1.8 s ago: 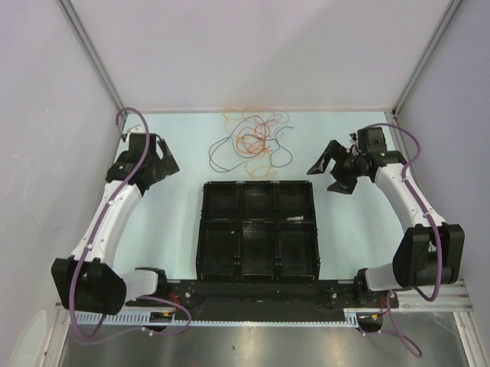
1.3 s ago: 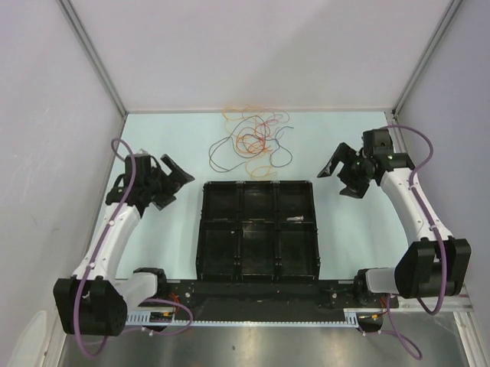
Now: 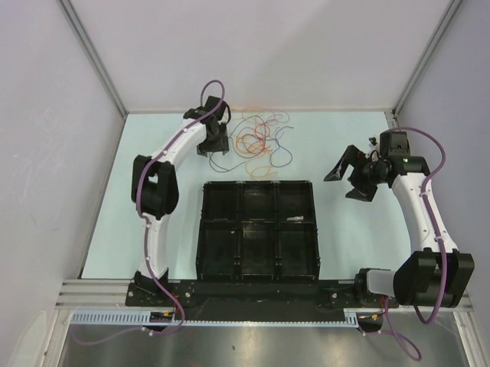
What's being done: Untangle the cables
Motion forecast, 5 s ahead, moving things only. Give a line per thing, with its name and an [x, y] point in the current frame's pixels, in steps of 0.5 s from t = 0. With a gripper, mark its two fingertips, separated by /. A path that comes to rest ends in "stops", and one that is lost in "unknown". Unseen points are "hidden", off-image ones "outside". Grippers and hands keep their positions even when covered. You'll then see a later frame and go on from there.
dark brown cable: [237, 144] [237, 144] [237, 144] [237, 144] [236, 144] [235, 144] [235, 144] [235, 144] [235, 144] [236, 144] [234, 129]
robot's left gripper: [207, 156]/[222, 154] [202, 157]/[214, 156] [208, 159]/[216, 159] [211, 157]/[211, 157] [206, 111]/[206, 111] [196, 84]/[203, 82] [218, 132]/[232, 128] [230, 143]/[241, 139] [233, 146]/[241, 143] [237, 148]/[237, 148] [228, 101]/[228, 101]
robot's right gripper: [326, 179]/[346, 195] [326, 180]/[346, 195] [327, 180]/[347, 196] [328, 182]/[348, 197] [321, 177]/[341, 191] [304, 166]/[325, 176] [308, 166]/[330, 177] [326, 167]/[348, 180] [323, 169]/[345, 182] [323, 169]/[345, 182] [320, 167]/[341, 179]

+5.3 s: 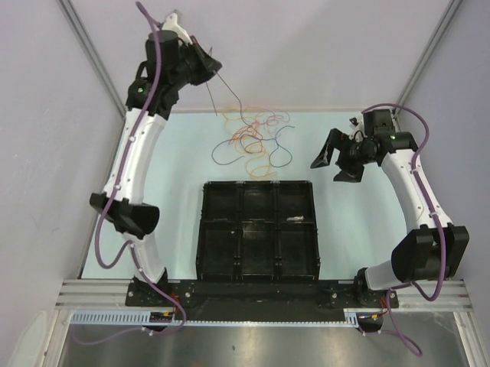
dark brown cable: [231, 109] [211, 81] [207, 83] [207, 86] [206, 86] [204, 87] [220, 107] [213, 136] [206, 144] [209, 146] [209, 159]
red cable: [249, 136] [248, 143] stops
robot's left gripper: [220, 65]/[220, 65] [192, 19]/[192, 19] [193, 20]/[193, 20] [193, 27]/[193, 27] [191, 29]/[191, 29] [182, 34]/[182, 34] [196, 106]/[196, 106] [205, 168]/[205, 168] [217, 167]/[217, 167] [216, 156]/[216, 156] [222, 170]/[222, 170]
robot's right gripper: [313, 166]/[334, 178] [297, 158]/[315, 170] [256, 138]/[271, 138] [232, 153]/[251, 142] [224, 150]/[237, 142] [231, 132]/[231, 132] [244, 73]/[244, 73] [224, 102]/[224, 102] [209, 114]/[209, 114] [207, 106]/[207, 106] [209, 123]/[209, 123]

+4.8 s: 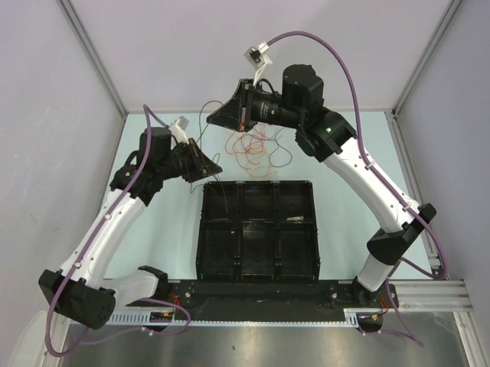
dark brown cable: [209, 157] [210, 163] [217, 168] [218, 171] [220, 176] [223, 183] [224, 188] [223, 189] [225, 189] [236, 190] [244, 190]
robot's left gripper: [221, 169]/[221, 169] [223, 175]/[224, 175] [209, 184]/[225, 178] [195, 184]/[213, 178] [191, 185]/[209, 180] [175, 191]/[197, 188] [159, 192]/[184, 188] [153, 190]/[179, 185] [167, 178]/[192, 172] [188, 182]/[211, 178] [212, 189]/[231, 187]
robot's right gripper: [208, 118]/[208, 118] [211, 126]/[211, 126] [223, 134]/[223, 134] [235, 143]/[235, 143] [245, 156]/[245, 156] [248, 164]/[248, 164] [248, 177]/[248, 177] [244, 175]/[244, 175] [256, 176]/[256, 176] [269, 175]/[269, 175] [280, 173]/[280, 173]

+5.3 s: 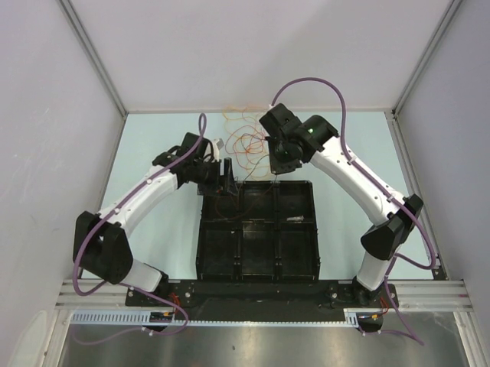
dark brown cable: [245, 190] [232, 187] [224, 194] [221, 198] stops
robot's left gripper: [220, 195]/[237, 193] [199, 196]/[218, 195] [193, 199]/[211, 198] [188, 199]/[206, 198] [186, 193]/[205, 192] [194, 177]/[212, 174] [224, 156]/[241, 153] [241, 145]/[255, 141] stops
robot's right gripper: [277, 172]/[277, 172] [251, 172]/[251, 172] [239, 184]/[239, 184] [232, 193]/[232, 193] [227, 197]/[235, 193] [239, 173]/[254, 169] [279, 162]/[296, 161] [292, 162]/[309, 163] [298, 160]/[315, 161] stops

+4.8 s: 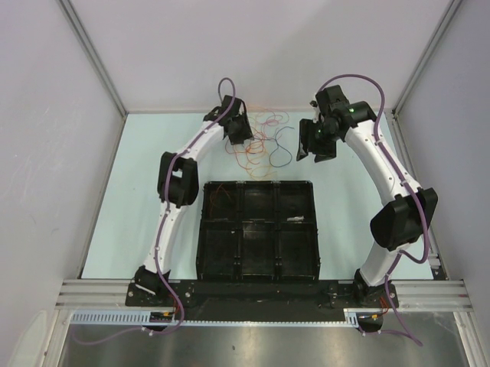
yellow-orange cable: [256, 154] [256, 154] [256, 148] [252, 91] [236, 70] [227, 63] [229, 65] [230, 66] [232, 70] [237, 97] [246, 125]
robot's left gripper: [244, 142]/[253, 139] [248, 141]/[248, 141] [246, 123]/[246, 123] [239, 41]/[239, 41] [213, 9]/[213, 9] [205, 7]/[205, 7] [209, 14]/[209, 14] [211, 15]/[211, 15] [216, 23]/[216, 23] [222, 58]/[222, 58] [219, 110]/[219, 110]
robot's right gripper: [299, 159]/[315, 160] [299, 159]/[315, 160] [297, 157]/[312, 159] [292, 150]/[307, 152] [283, 133]/[297, 136] [264, 140]/[278, 140] [252, 144]/[268, 142] [238, 131]/[251, 129] [234, 129]/[234, 129] [242, 96]/[242, 96] [254, 108]/[254, 108]

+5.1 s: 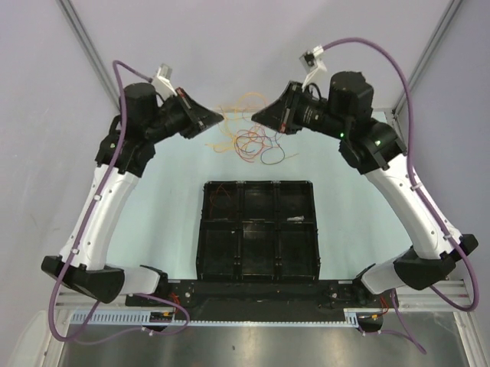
yellow-orange cable: [247, 128] [235, 181] [242, 191] [251, 197] [263, 199] [261, 198] stops
robot's left gripper: [222, 117]/[222, 117] [225, 160]/[225, 160] [230, 169]/[230, 169] [250, 187]/[250, 187] [263, 184]/[263, 184] [261, 184]/[261, 184] [248, 184]/[258, 183] [235, 171]/[253, 170] [232, 157]/[250, 155] [228, 145]/[244, 143] [226, 141]/[239, 137]
robot's right gripper: [253, 117]/[253, 117] [245, 160]/[245, 160] [251, 176]/[251, 176] [262, 180]/[262, 180] [272, 182]/[272, 182] [268, 183]/[268, 183] [271, 192]/[271, 192] [269, 201]/[273, 200] [261, 183]/[275, 182] [283, 177]/[299, 177] [293, 178]/[309, 180]

